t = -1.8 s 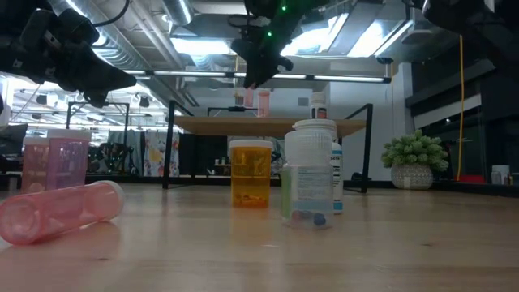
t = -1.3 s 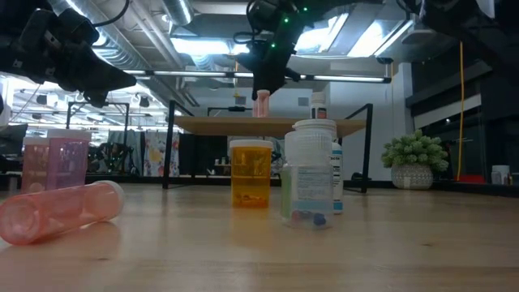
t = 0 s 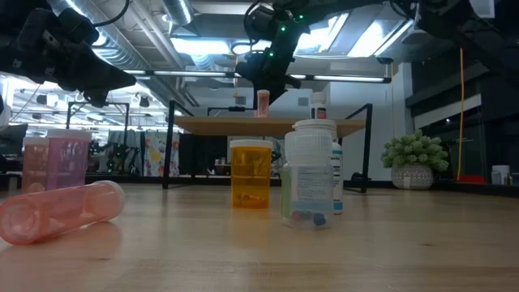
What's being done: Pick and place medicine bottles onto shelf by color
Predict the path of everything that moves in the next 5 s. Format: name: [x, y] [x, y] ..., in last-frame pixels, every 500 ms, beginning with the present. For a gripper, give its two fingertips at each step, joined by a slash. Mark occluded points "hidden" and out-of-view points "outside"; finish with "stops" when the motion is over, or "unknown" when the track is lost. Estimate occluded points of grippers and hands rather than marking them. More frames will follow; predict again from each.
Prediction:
white bottle with blue label: [315, 168] [315, 168] [315, 168] [315, 168] [315, 168] [315, 168] [315, 168] [315, 168] [315, 168] [315, 168] [311, 134]
robot's right gripper: [255, 109]/[261, 109] [254, 109]/[262, 110] [253, 109]/[261, 110] [250, 109]/[263, 110] [246, 87]/[260, 90] [255, 40]/[268, 61] [287, 41]/[299, 60] [303, 109]/[314, 116] [312, 150]/[322, 153] [300, 150]/[313, 154] [301, 151]/[312, 154]

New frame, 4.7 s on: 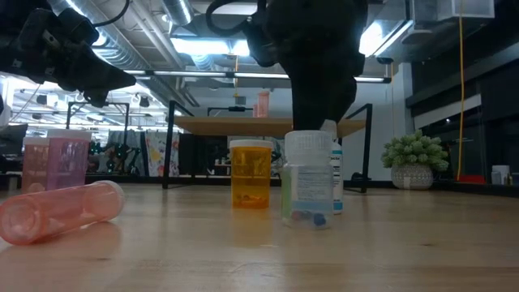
white bottle with blue label: [315, 168] [309, 111] [303, 54] [298, 67] [297, 86] [292, 101] [292, 105] stops
robot's right gripper: [299, 150]/[311, 154] [306, 152]/[314, 154] [295, 47]/[303, 52] [285, 27]/[295, 26] [290, 80]/[299, 82] [285, 96]/[295, 99] [285, 102]/[296, 105] [283, 101]/[296, 105] [280, 88]/[296, 94] [255, 46]/[270, 65] outside/[251, 19]

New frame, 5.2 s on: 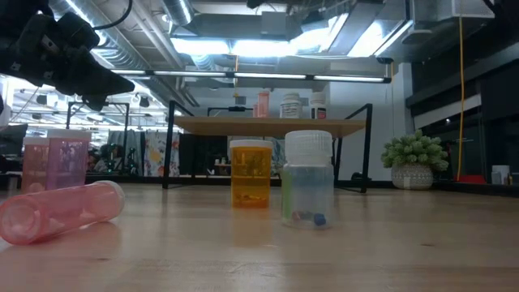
orange pill bottle: [251, 174] [251, 174] [251, 174] [251, 174] [251, 174] [251, 174] [249, 173] [242, 166] [244, 108] [254, 19] [298, 62]
robot's right gripper: outside/[249, 7] outside/[248, 22] outside/[248, 32] [223, 40]/[251, 63] [227, 93]/[261, 102] [231, 126]/[269, 127] [231, 161]/[269, 157] [231, 160]/[261, 158] [223, 95]/[246, 103] [246, 7]/[261, 19] [316, 53]/[330, 54]

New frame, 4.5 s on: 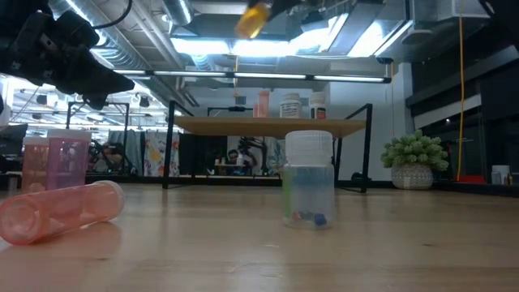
orange pill bottle: [254, 19] [298, 62] [328, 96] [332, 109] stops
robot's right gripper: [246, 7]/[261, 19] [316, 53]/[330, 54] [316, 93]/[330, 94] [322, 107]/[336, 106] [321, 107]/[336, 106] [314, 96]/[333, 97] [296, 48]/[316, 61] outside/[303, 7] outside/[275, 13] [244, 55]/[298, 81] [262, 103]/[331, 114]

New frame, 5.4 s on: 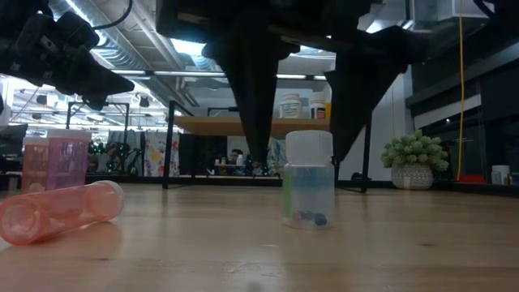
clear bottle with white cap: [308, 179] [303, 179] [299, 179] [282, 122] [269, 67] [281, 71] [293, 75] [291, 87] [289, 100] [288, 108] [287, 108]
robot's right gripper: [260, 162]/[335, 162] [262, 184]/[328, 182] [276, 184]/[315, 183] [272, 141]/[303, 141] [259, 56]/[276, 61] [282, 43]/[292, 44] [289, 73]/[296, 76] [288, 95]/[293, 96] [290, 105]/[296, 106] [290, 106]/[300, 107] [286, 76]/[297, 80]

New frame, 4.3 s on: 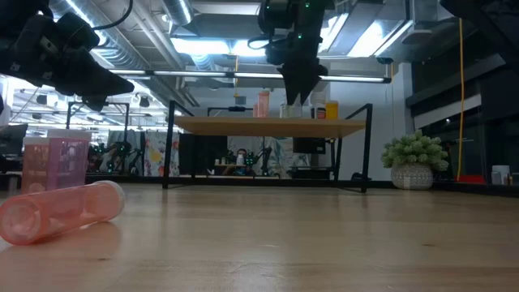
robot's left gripper: [134, 87]/[134, 87] [134, 87]/[134, 87] [134, 87]/[134, 87] [132, 47]/[132, 47] outside outside outside [92, 70]/[79, 53] [73, 115]/[51, 106] [70, 140]/[48, 136] [72, 152]/[50, 149]
robot's right gripper: [289, 105]/[298, 106] [287, 91]/[298, 94] [283, 49]/[293, 58] [294, 15]/[299, 30] outside outside outside/[386, 4] [386, 29]/[375, 60] [383, 34]/[374, 65] [381, 31]/[372, 62] [380, 30]/[371, 62]

